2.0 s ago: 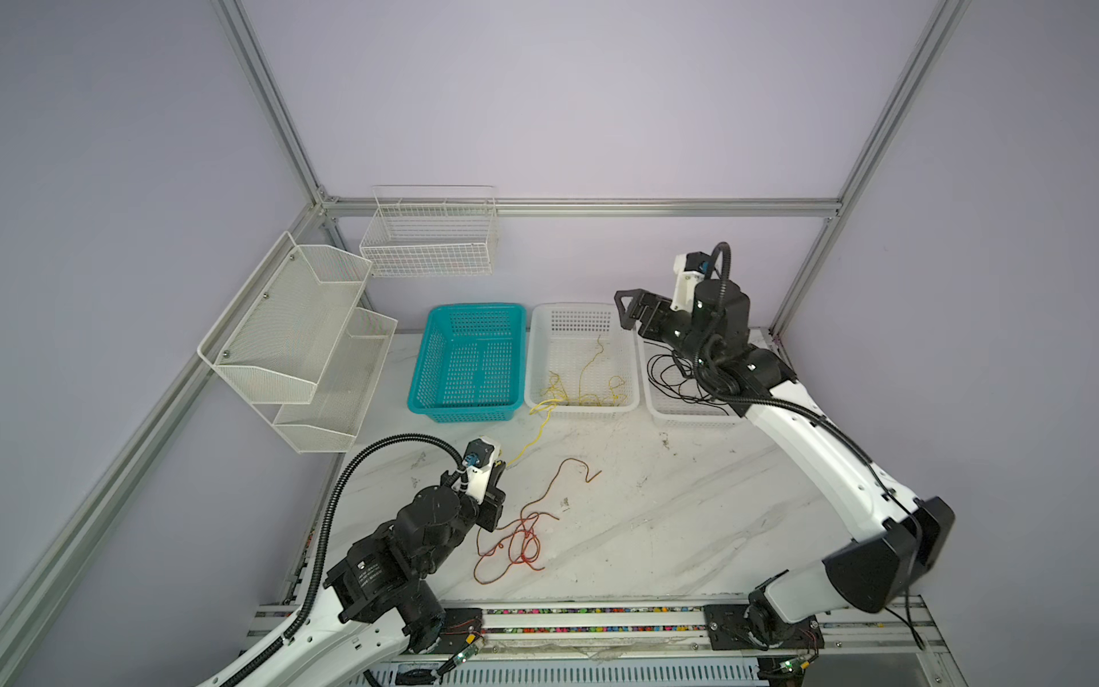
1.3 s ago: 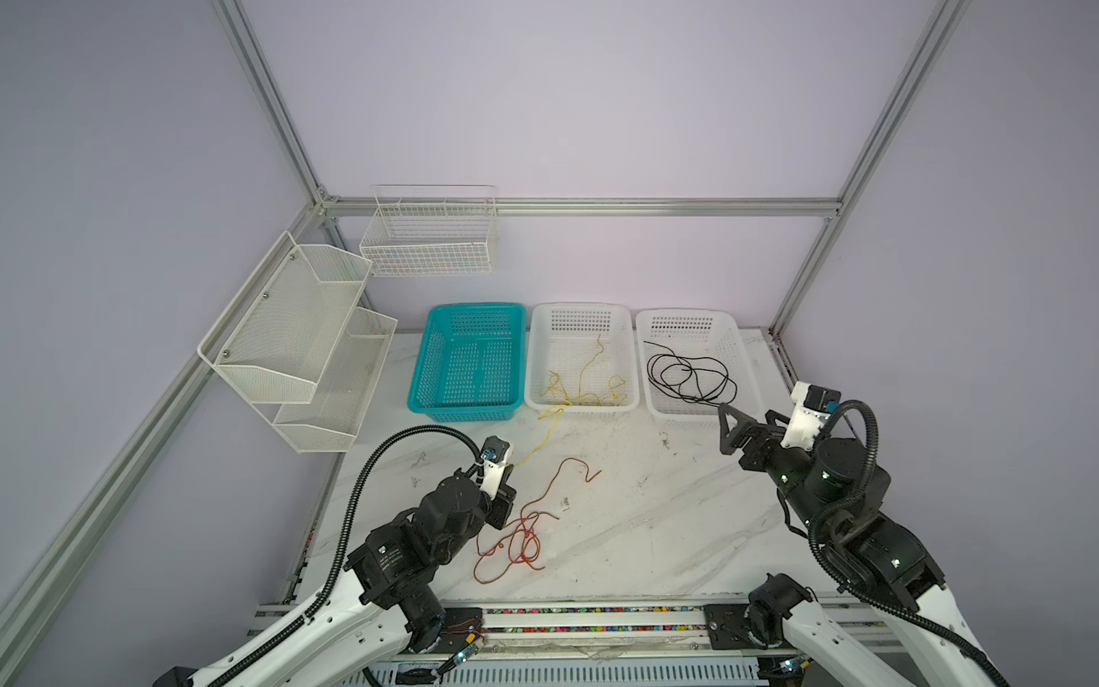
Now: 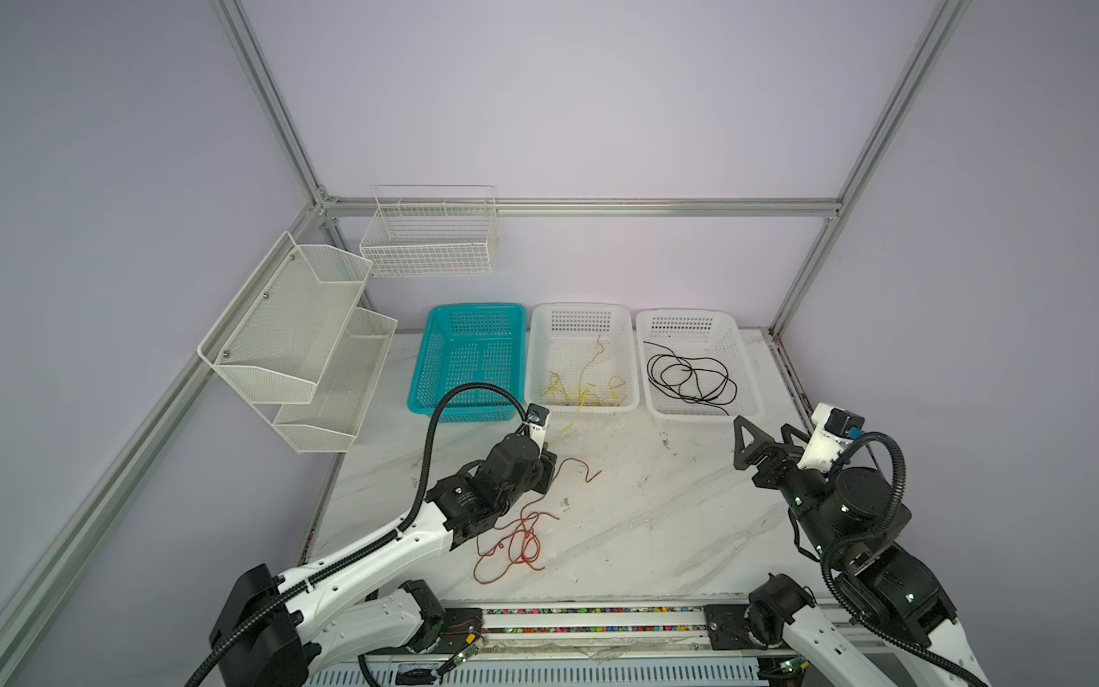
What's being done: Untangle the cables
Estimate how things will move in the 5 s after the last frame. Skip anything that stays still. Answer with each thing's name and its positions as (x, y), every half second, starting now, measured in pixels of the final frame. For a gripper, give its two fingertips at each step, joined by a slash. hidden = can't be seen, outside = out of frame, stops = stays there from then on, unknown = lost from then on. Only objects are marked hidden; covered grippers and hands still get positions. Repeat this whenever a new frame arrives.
yellow cable: (568, 410) (578, 373) (572, 369) (575, 378) (565, 381) stops
robot's left gripper: (544, 445)/(546, 445) (556, 403)/(558, 403) (556, 384)/(557, 384) (559, 384)/(567, 386) (550, 361)/(576, 362) (535, 433)/(563, 437) (542, 465)/(574, 476) (536, 479)/(574, 491) (536, 483)/(572, 494) (536, 482)/(564, 491) (543, 477)/(563, 484)

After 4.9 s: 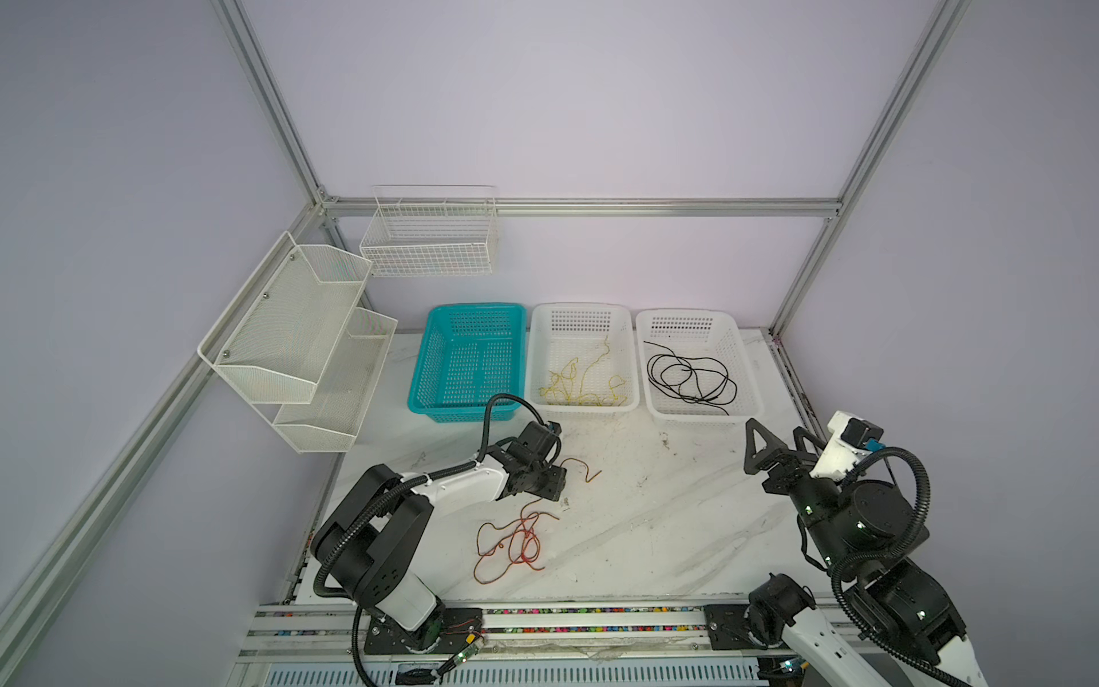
red cable: (548, 498) (548, 498) (548, 495) (554, 474) (562, 441) (575, 417) stops
red cable: (524, 543) (524, 543) (525, 541) (534, 528) (554, 503) (570, 479) (573, 470) (572, 468) (570, 466) (563, 463) (555, 473)
red cable: (505, 550) (505, 550) (505, 550) (514, 547) (540, 516) (555, 494) (554, 485) (553, 483) (552, 481) (544, 475) (536, 486)
robot's left gripper: (542, 478)/(564, 485) (547, 477)/(560, 481) (550, 477)/(556, 478) (556, 456)/(557, 456) (560, 425)/(561, 425) (572, 398)/(573, 399) stops
robot's right gripper: (749, 420)/(794, 429) (750, 421)/(794, 429) (749, 421)/(794, 429) (749, 421)/(794, 429) (736, 421)/(781, 427) (681, 414)/(709, 411) (575, 495)/(597, 478) (575, 483)/(587, 477) (569, 481)/(581, 475) (568, 482)/(577, 477) (568, 475)/(573, 472)

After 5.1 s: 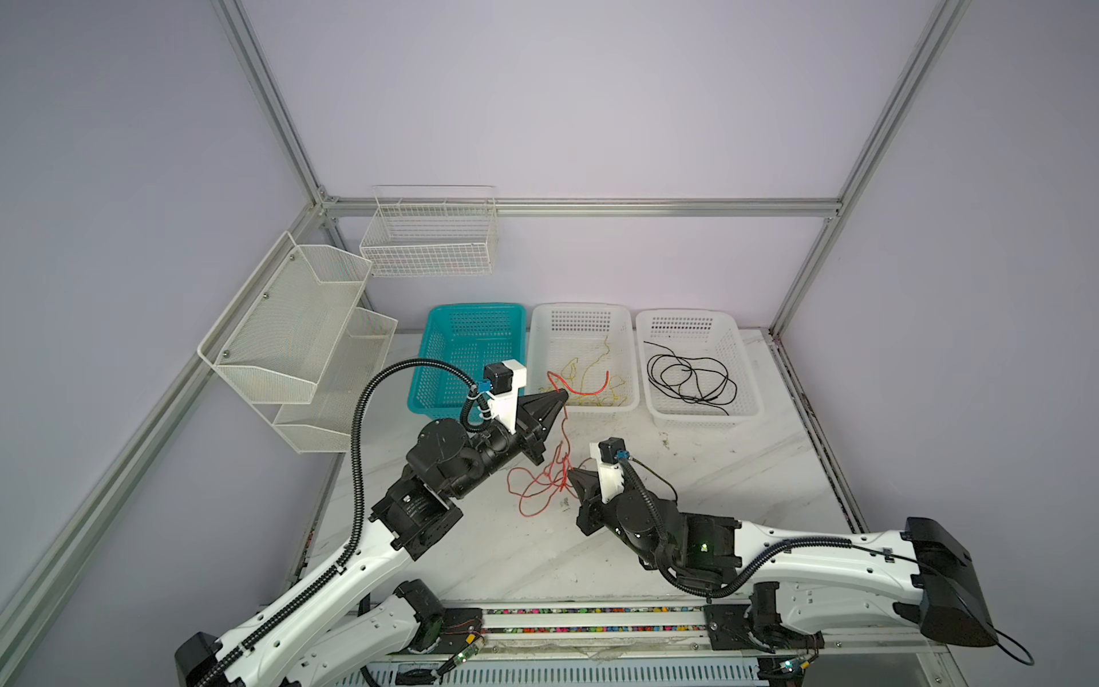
red cable: (570, 412) (551, 413) (522, 411) (489, 412) (493, 409) (494, 399) (495, 379) (496, 343) (489, 323) (491, 326) (478, 335)
red cable: (553, 476) (576, 479) (588, 512) (592, 521) (592, 522) (592, 519) (592, 517) (592, 519) (587, 522) stops
red cable: (534, 489) (556, 497) (571, 526) (576, 534) (577, 535) (578, 533) (579, 531) (579, 532) (574, 538) stops
robot's left gripper: (565, 392)/(566, 393) (524, 393)/(526, 393) (483, 381)/(484, 382) (454, 373)/(456, 373) (466, 368)/(468, 368) (473, 362)/(475, 362) (482, 346)/(484, 346) (479, 310)/(480, 311) (476, 296)/(477, 296) (474, 304)/(475, 304) (463, 316)/(464, 316)
robot's right gripper: (569, 474)/(571, 473) (592, 481)/(594, 481) (614, 503)/(616, 503) (623, 511)/(624, 511) (616, 511)/(617, 511) (617, 508)/(619, 508) (618, 507)/(619, 507) (616, 509)/(618, 509) (611, 510)/(612, 510) stops

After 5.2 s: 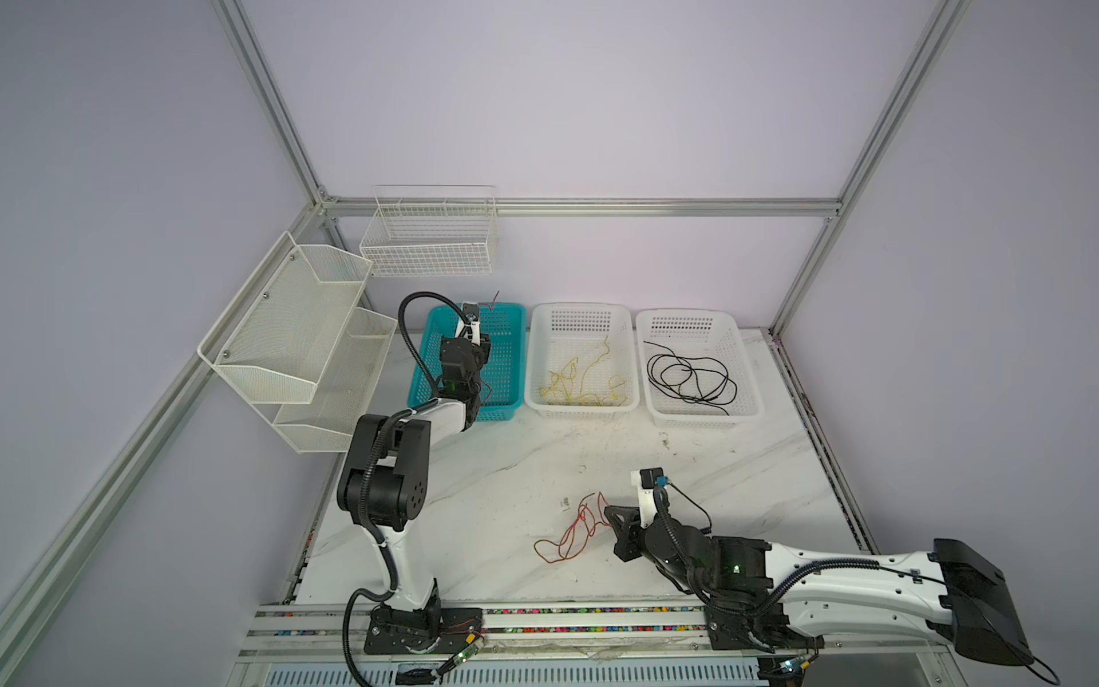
red cable: (476, 340) (477, 347) (470, 349) (465, 357) stops
red cable: (567, 538) (567, 538) (566, 538) (565, 539) (565, 537) (564, 535) (564, 532) (567, 527) (569, 525) (574, 524) (586, 515)
robot's left gripper: (464, 321)/(465, 321) (464, 329)/(467, 330) (456, 335)/(476, 337) (451, 330)/(480, 330) (445, 345)/(476, 334) (468, 405)/(492, 389) (542, 470)/(563, 466) (568, 500)/(590, 498) (573, 502)/(588, 500) (578, 501)/(587, 500) (585, 505)/(589, 505)

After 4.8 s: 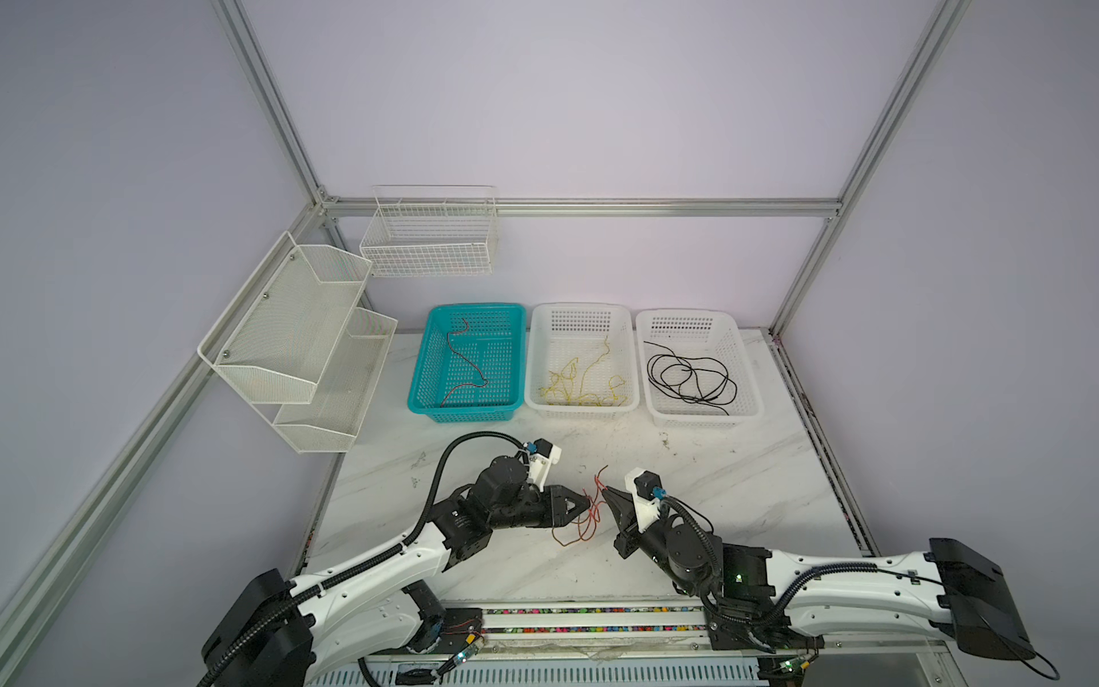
red cable: (587, 508) (598, 496) (580, 497) (548, 499) (526, 491) (519, 483) (511, 445) (500, 418) (488, 382) (482, 367) (475, 352)
red cable: (579, 522) (596, 503) (616, 500) (649, 481) (669, 471) (649, 489) (638, 495) (633, 496) stops
robot's left gripper: (583, 505)/(589, 505) (584, 510)/(585, 510) (559, 517)/(560, 517) (514, 517)/(515, 517) (508, 517)/(509, 517) (501, 505)/(502, 505) (492, 466)/(493, 466) (485, 442)/(487, 442) (475, 402)/(477, 402) (472, 378)/(473, 377) (465, 365)/(467, 364)
robot's right gripper: (603, 491)/(605, 490) (610, 488)/(612, 487) (649, 478)/(651, 477) (701, 459)/(702, 460) (705, 460)/(707, 460) (687, 467)/(689, 468) (676, 470)/(678, 470) (671, 470)/(673, 469) stops

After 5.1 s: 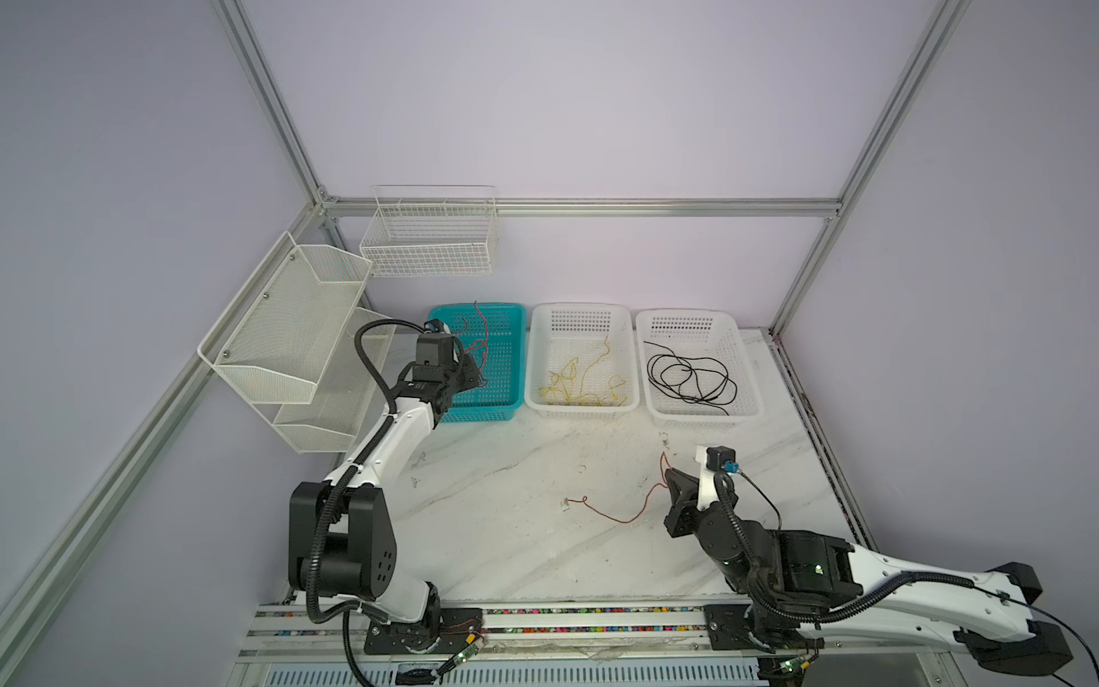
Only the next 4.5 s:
red cable: (627, 500) (627, 500) (627, 500) (627, 500) (627, 500) (627, 500) (624, 503) (613, 508) (596, 513) (587, 512)
robot's left gripper: (464, 367)/(466, 367) (465, 372)/(466, 372) (469, 381)/(470, 380) (469, 383)/(475, 381) (463, 372)/(481, 366) (455, 352)/(489, 338) (462, 369)/(501, 358) (520, 415)/(558, 419) (579, 472)/(606, 499) (608, 503)/(627, 529)
robot's right gripper: (667, 472)/(669, 471) (666, 472)/(668, 471) (666, 471)/(668, 471) (666, 472)/(668, 471) (666, 472)/(668, 471) (666, 472)/(668, 471) (666, 472)/(667, 471) (654, 477)/(656, 476) (634, 476)/(636, 475) (625, 476)/(626, 475)

